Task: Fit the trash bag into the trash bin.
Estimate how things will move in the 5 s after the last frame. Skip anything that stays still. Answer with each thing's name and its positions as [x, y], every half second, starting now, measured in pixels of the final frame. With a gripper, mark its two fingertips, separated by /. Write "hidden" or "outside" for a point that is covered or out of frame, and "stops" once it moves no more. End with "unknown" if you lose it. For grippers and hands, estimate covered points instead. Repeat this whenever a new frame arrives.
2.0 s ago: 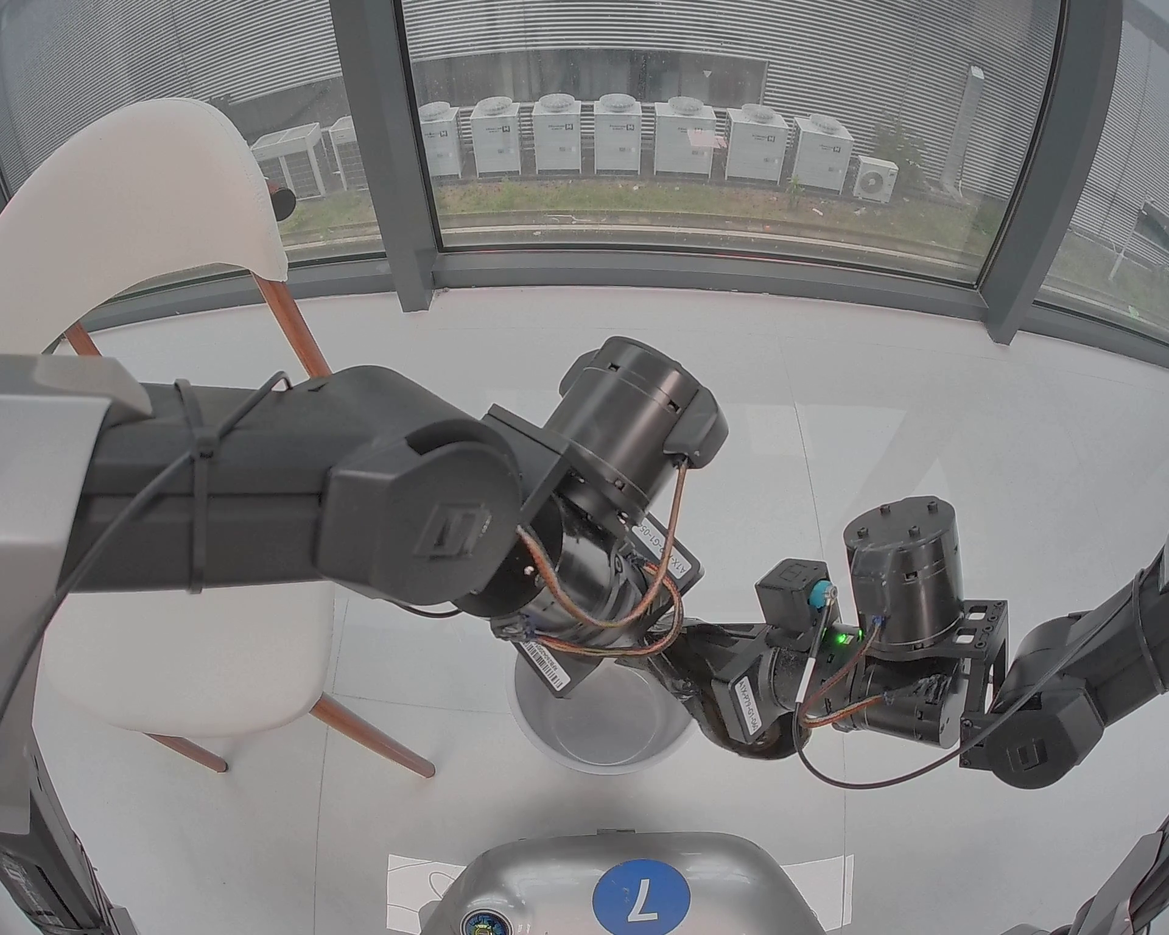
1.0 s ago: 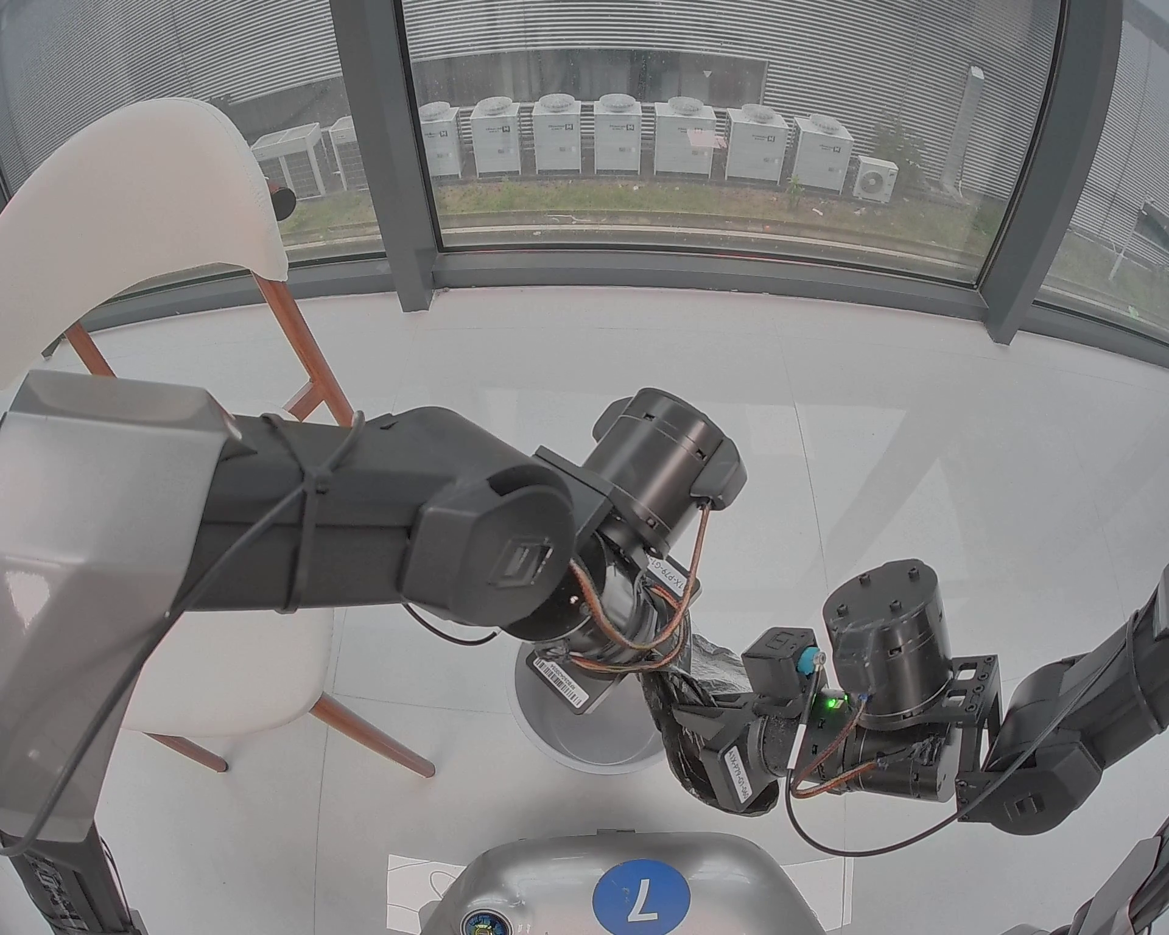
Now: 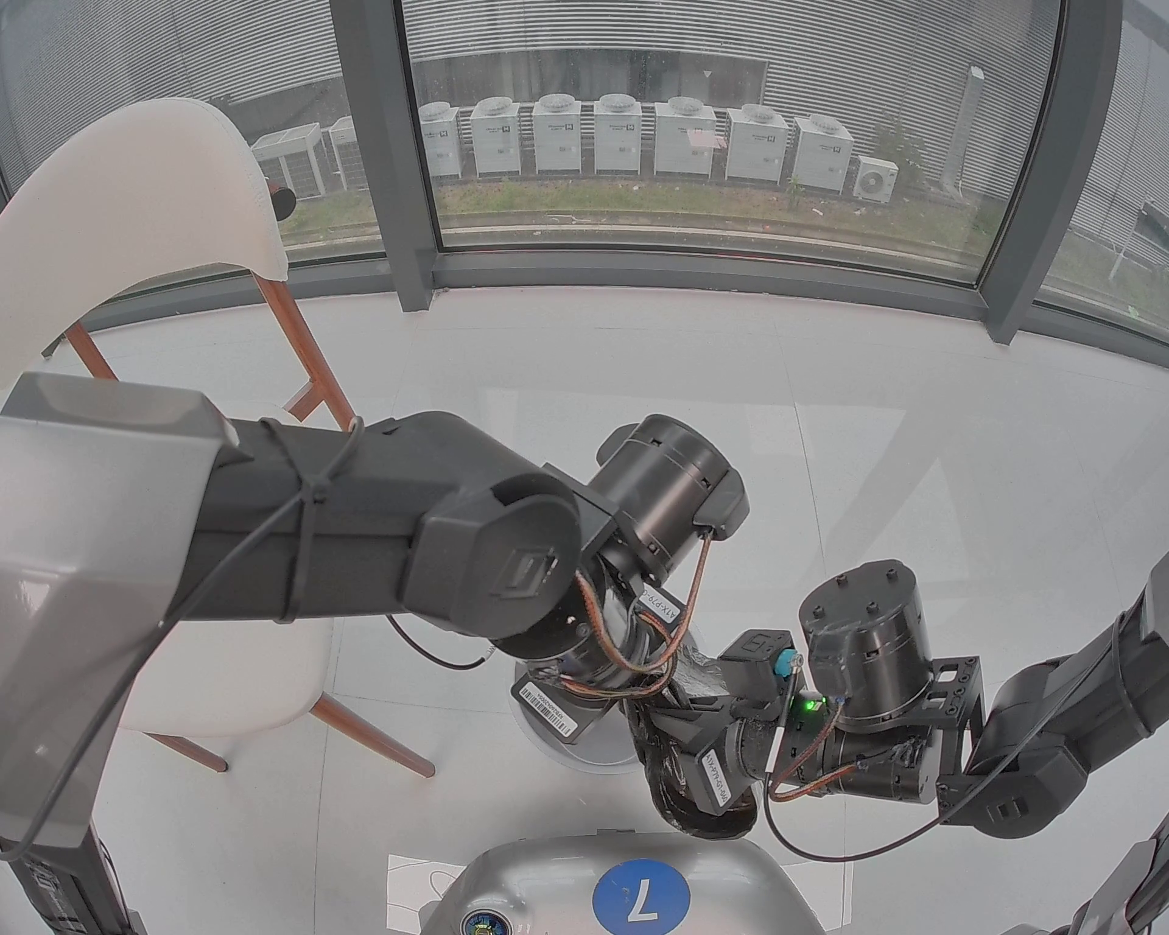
black trash bag: [683, 727] [670, 714] [657, 706] [651, 715] [644, 725] [622, 703] [610, 679] [628, 676] [630, 668] [632, 660] [631, 652]
robot's left gripper: [618, 677]/[623, 672] [553, 714]/[631, 629] [503, 675]/[577, 578] [425, 610]/[493, 506] [391, 553]/[467, 440] [336, 480]/[411, 329] [292, 402]/[332, 218] [309, 453]/[344, 270] [386, 582]/[487, 487] [509, 600]/[614, 610] [559, 712]/[651, 759]
robot's right gripper: [658, 714]/[662, 710] [644, 714]/[648, 710] [638, 725]/[642, 721] [635, 720]/[639, 717] [641, 701]/[645, 698] [600, 645]/[604, 642] [602, 602]/[606, 600] [656, 605]/[660, 604] [654, 591]/[658, 589] [647, 578]/[651, 577] [641, 571]/[644, 570]

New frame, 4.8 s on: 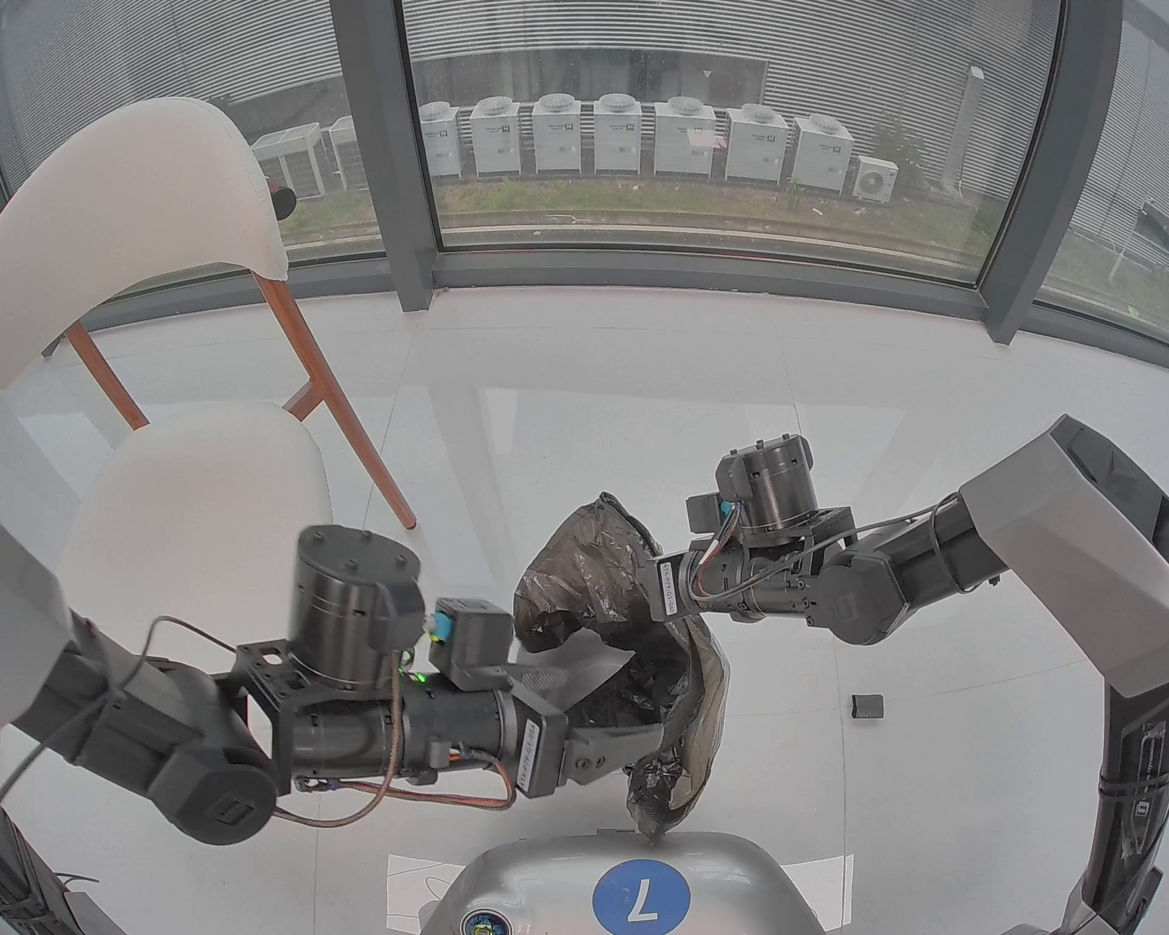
black trash bag: [630, 654] [633, 650] [636, 646] [639, 643] [632, 636] [625, 628] [625, 629] [625, 630] [636, 635] [646, 646] [649, 657]
robot's left gripper: [560, 675]/[654, 726] [568, 672]/[666, 712] [599, 668]/[696, 705] [608, 668]/[702, 702] [612, 668]/[708, 689] [632, 667]/[725, 686] [634, 659]/[725, 676] [677, 671]/[681, 671] [677, 668]/[681, 669] [705, 682]/[710, 682] [687, 676]/[691, 677]
robot's right gripper: [642, 574]/[646, 572] [639, 568]/[643, 567] [638, 560]/[642, 559] [638, 557]/[642, 557] [628, 545]/[632, 544] [627, 547]/[631, 546] [627, 548]/[631, 547] [627, 550]/[632, 549] [638, 550]/[642, 549] [661, 579]/[665, 578] [656, 590]/[660, 589]

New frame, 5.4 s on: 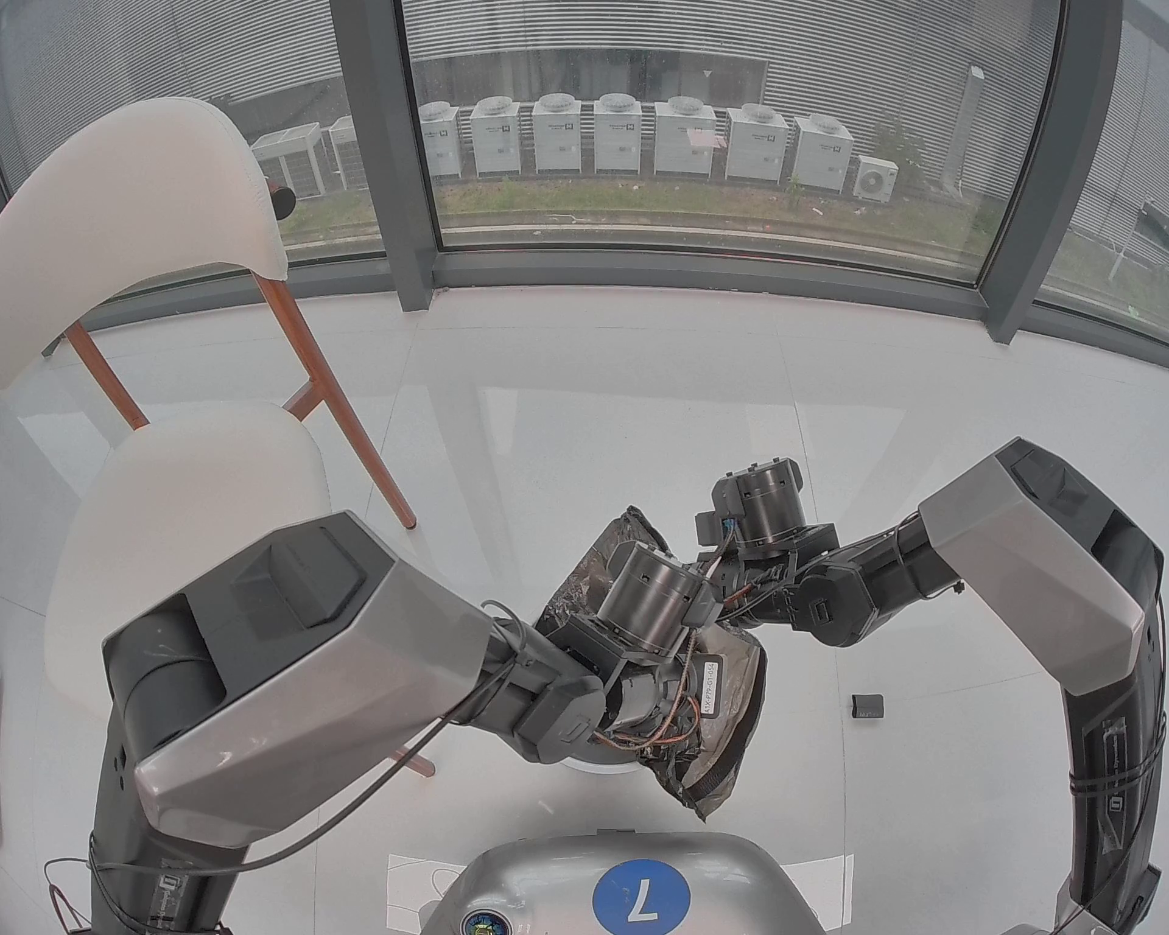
black trash bag: [654, 657] [654, 657] [654, 657] [635, 665] [632, 665] [629, 665] [627, 665] [626, 665] [627, 663] [628, 658] [610, 650]
robot's left gripper: [687, 674]/[691, 674] [685, 674]/[689, 674] [675, 665]/[679, 665] [630, 657]/[634, 657] [630, 656]/[634, 656] [632, 657]/[637, 657] [633, 658]/[637, 658] [632, 659]/[636, 659] [598, 656]/[602, 656] [532, 675]/[536, 675] [480, 655]/[484, 655]
robot's right gripper: [658, 583]/[662, 582] [643, 554]/[720, 545] [762, 575]/[837, 572] [731, 653]/[809, 636] [698, 662]/[773, 641] [672, 643]/[743, 626] [672, 645]/[740, 629] [702, 635]/[706, 634] [718, 609]/[721, 608] [731, 628]/[734, 627] [736, 626]/[739, 626]

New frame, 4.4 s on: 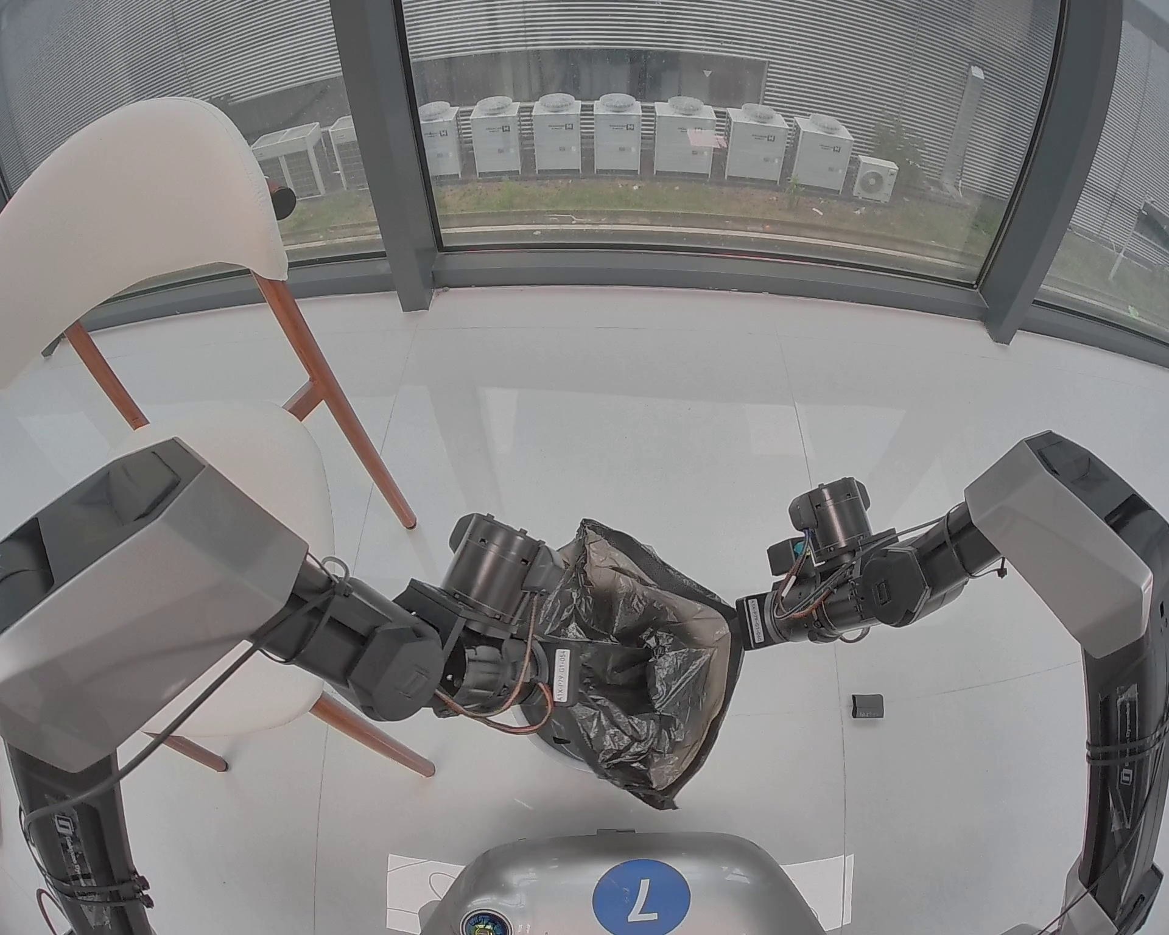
black trash bag: [632, 659] [614, 651] [603, 654] [605, 664] [610, 660] [612, 663] [610, 668] [611, 664] [617, 659] stops
robot's left gripper: [543, 673]/[548, 673] [488, 658]/[492, 659] [463, 680]/[467, 680] [468, 675]/[473, 675] [475, 696]/[479, 696] [481, 695]/[485, 696] [473, 703]/[476, 703] [476, 699]/[479, 699] [484, 689]/[488, 690] [454, 691]/[525, 696] [436, 680]/[521, 685]
robot's right gripper: [733, 626]/[736, 625] [734, 626]/[737, 626] [737, 638]/[740, 637] [742, 641]/[745, 640] [738, 636]/[741, 636] [738, 643]/[741, 642] [738, 649]/[741, 648] [734, 651]/[737, 651] [741, 652]/[744, 651] [712, 656]/[776, 642] [711, 629]/[777, 615]

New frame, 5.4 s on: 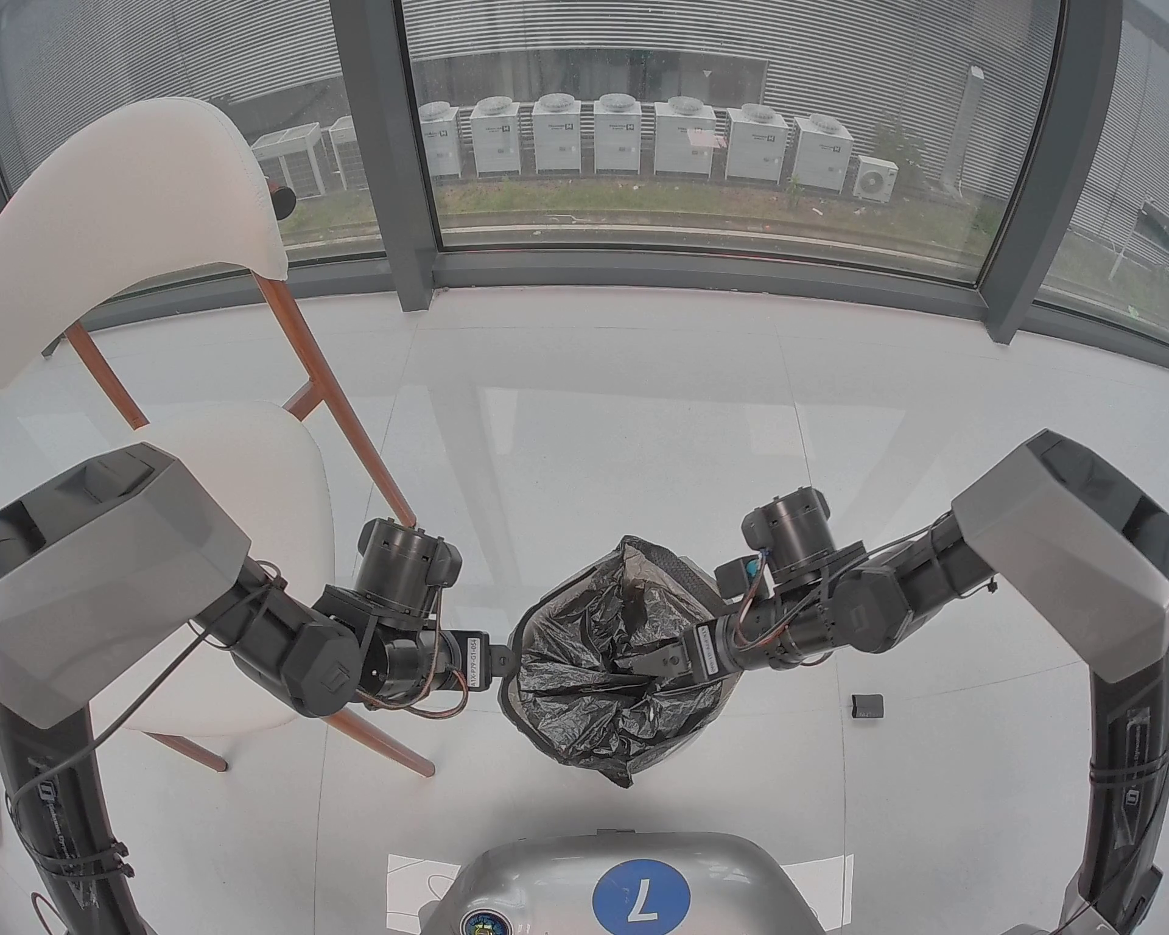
robot's left gripper: [414, 654]/[504, 657] [400, 650]/[491, 652] [401, 648]/[492, 649] [399, 650]/[490, 652] [400, 649]/[491, 652] [432, 658]/[524, 669] [469, 646]/[561, 663] [535, 628]/[622, 645] [536, 655]/[616, 672] [515, 659]/[594, 674] [516, 657]/[595, 672]
robot's right gripper: [640, 664]/[710, 645] [600, 721]/[667, 698] [591, 780]/[661, 748] [587, 801]/[657, 766] [584, 801]/[657, 761] [582, 808]/[654, 767] [576, 776]/[652, 738] [627, 712]/[710, 696] [659, 712]/[739, 692] [654, 713]/[732, 693] [643, 696]/[720, 678]

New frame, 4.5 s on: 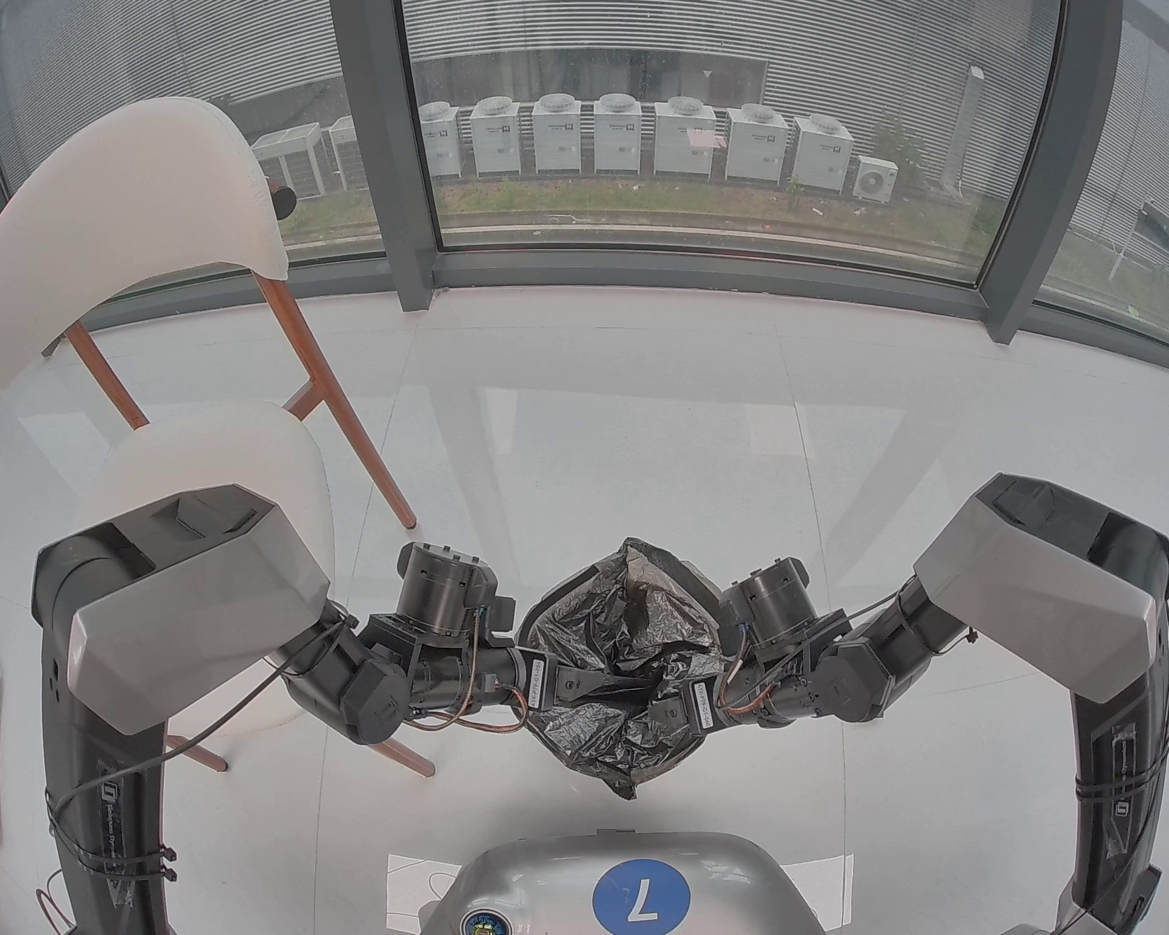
black trash bag: [628, 667] [628, 667] [628, 667] [628, 667] [628, 667] [628, 667] [628, 667] [627, 665] [586, 665] [511, 668] [479, 672]
robot's left gripper: [515, 659]/[594, 674] [516, 657]/[595, 672] [517, 660]/[595, 674] [500, 669]/[577, 684] [492, 660]/[571, 676] [432, 677]/[520, 697] [402, 639]/[491, 641] [363, 620]/[453, 614] [358, 621]/[449, 617] [381, 655]/[474, 661] [402, 730]/[494, 747]
robot's right gripper: [654, 713]/[732, 693] [643, 696]/[720, 678] [664, 684]/[737, 668] [671, 688]/[744, 673] [663, 664]/[736, 651] [792, 658]/[865, 666] [898, 679]/[963, 696] [938, 720]/[998, 736] [936, 747]/[999, 755] [955, 737]/[1018, 732] [959, 759]/[1021, 751]

